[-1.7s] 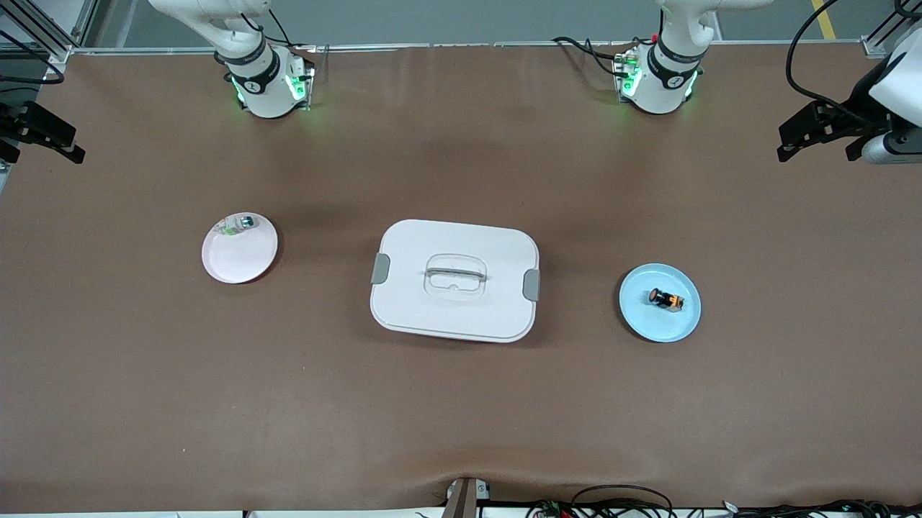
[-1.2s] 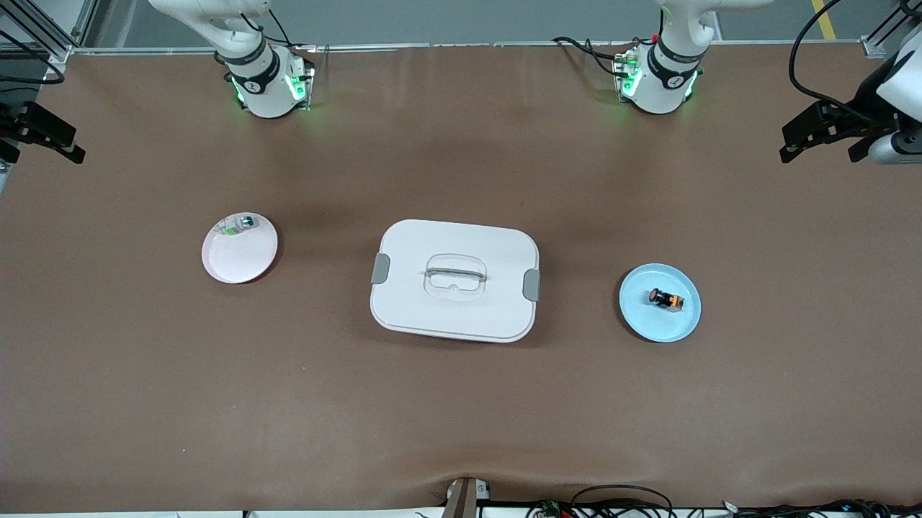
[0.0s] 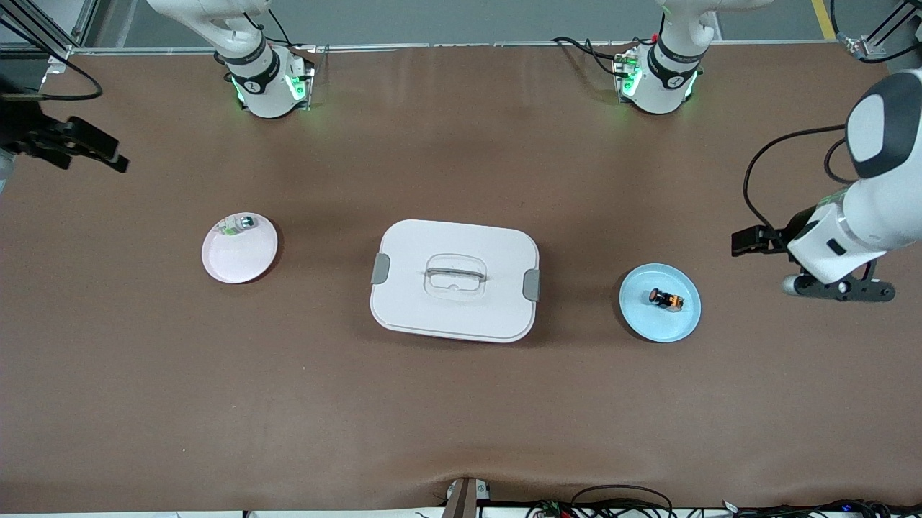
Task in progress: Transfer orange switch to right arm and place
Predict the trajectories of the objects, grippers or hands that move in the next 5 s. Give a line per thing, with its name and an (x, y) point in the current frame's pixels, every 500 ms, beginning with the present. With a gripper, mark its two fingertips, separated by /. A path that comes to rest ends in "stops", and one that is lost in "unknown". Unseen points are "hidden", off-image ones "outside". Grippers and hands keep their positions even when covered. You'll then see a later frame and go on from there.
robot's left gripper: (736, 250)/(788, 254) (707, 278)/(754, 287) (679, 285)/(721, 295) (665, 289)/(705, 299) (650, 292)/(688, 304) (649, 295)/(685, 307) (648, 294)/(684, 307) (657, 295)/(688, 306) (659, 296)/(686, 306) (654, 292)/(681, 301) (622, 286)/(648, 286)
robot's right gripper: (71, 165)/(124, 167) (189, 160)/(237, 169) (288, 172)/(331, 181) (342, 171)/(383, 179) (383, 174)/(421, 185) (406, 176)/(444, 187) (414, 179)/(452, 190) (439, 189)/(475, 199) (456, 191)/(488, 193) (444, 193)/(480, 179) (450, 192)/(479, 176)

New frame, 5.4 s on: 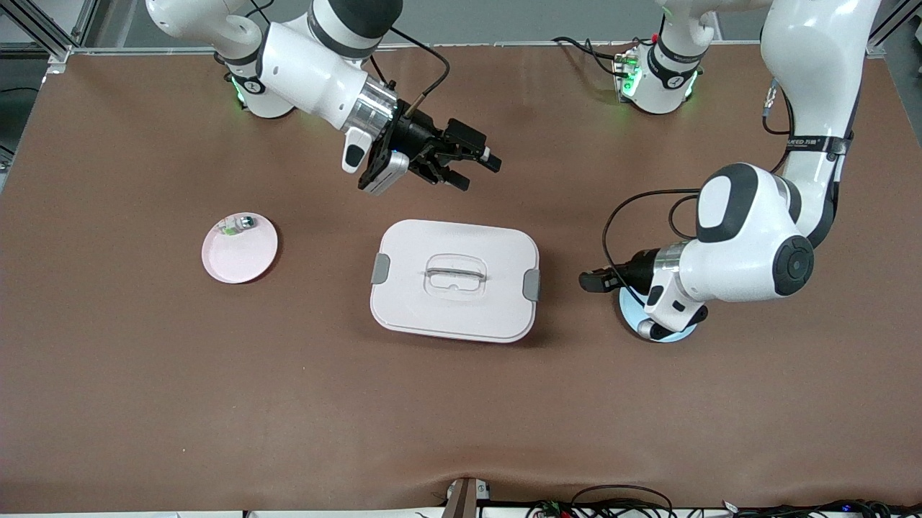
orange and black switch: hidden (561, 260) (521, 228) (497, 216) (489, 210) (481, 203) (481, 203) (481, 204) (479, 205) (469, 202) (404, 181)
robot's left gripper: (583, 280)/(609, 270) (550, 270)/(572, 249) (507, 244)/(527, 217) (483, 228)/(501, 197) (471, 218)/(488, 186) (469, 217)/(486, 185) (469, 217)/(486, 185) (470, 218)/(487, 186) (470, 224)/(491, 183) (501, 253)/(521, 208) (583, 295)/(608, 258)
robot's right gripper: (470, 186)/(500, 169) (467, 193)/(495, 178) (470, 205)/(497, 195) (483, 210)/(509, 205) (485, 216)/(510, 213) (492, 219)/(508, 217) (491, 213)/(509, 211) (488, 204)/(499, 203) (488, 204)/(499, 203) (486, 194)/(497, 191) (407, 174)/(422, 167)

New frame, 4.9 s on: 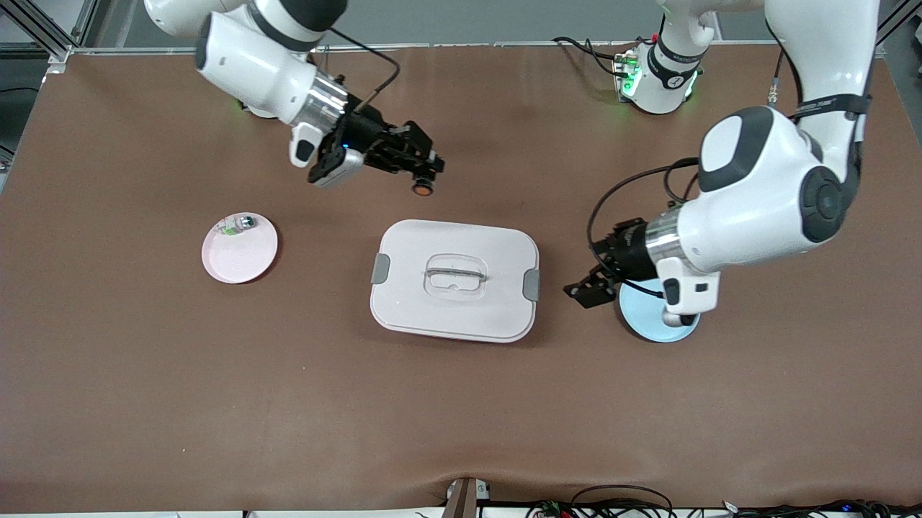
orange and black switch: (424, 183) (285, 173) (183, 184) (191, 206) (198, 228) (206, 250) (218, 252) (231, 254) (238, 255) stops
robot's left gripper: (569, 291)/(593, 252) (641, 292)/(683, 269) (750, 270)/(806, 265) (769, 251)/(831, 249) (798, 243)/(863, 239) (805, 206)/(867, 200) (810, 179)/(873, 173) (784, 176)/(846, 172) (765, 177)/(827, 171) stops
robot's right gripper: (427, 175)/(441, 169) (276, 168)/(296, 158) (173, 187)/(190, 172) (146, 210)/(159, 193) (168, 233)/(179, 217) (193, 260)/(200, 244) (214, 269)/(220, 254) (225, 263)/(230, 249) (229, 262)/(234, 248) (230, 264)/(235, 247) (230, 275)/(240, 242)

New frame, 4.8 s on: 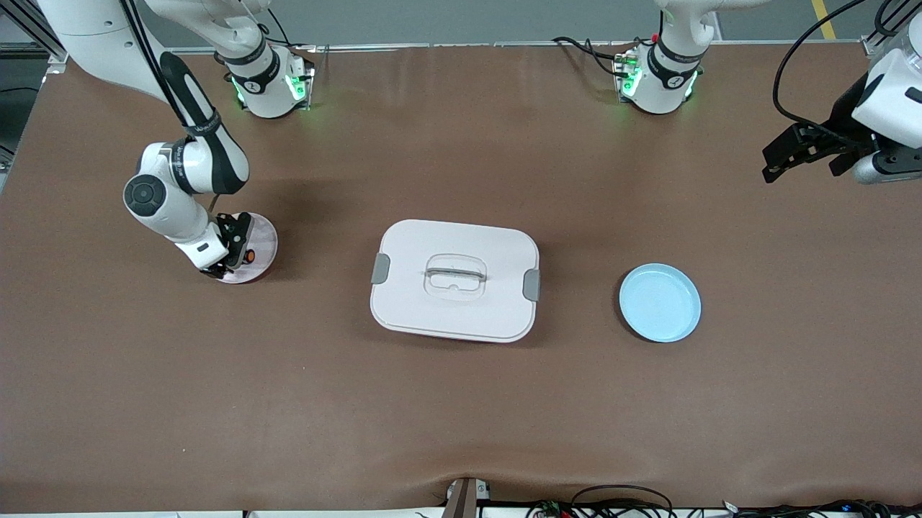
robot's right gripper: (228, 271)/(237, 242) (229, 278)/(240, 244) (224, 273)/(245, 243) (212, 254)/(247, 239) (197, 242)/(236, 236) (142, 220)/(188, 214) (115, 207)/(165, 201) (90, 197)/(142, 192) (73, 198)/(126, 194) (55, 178)/(115, 177) (21, 186)/(86, 189)

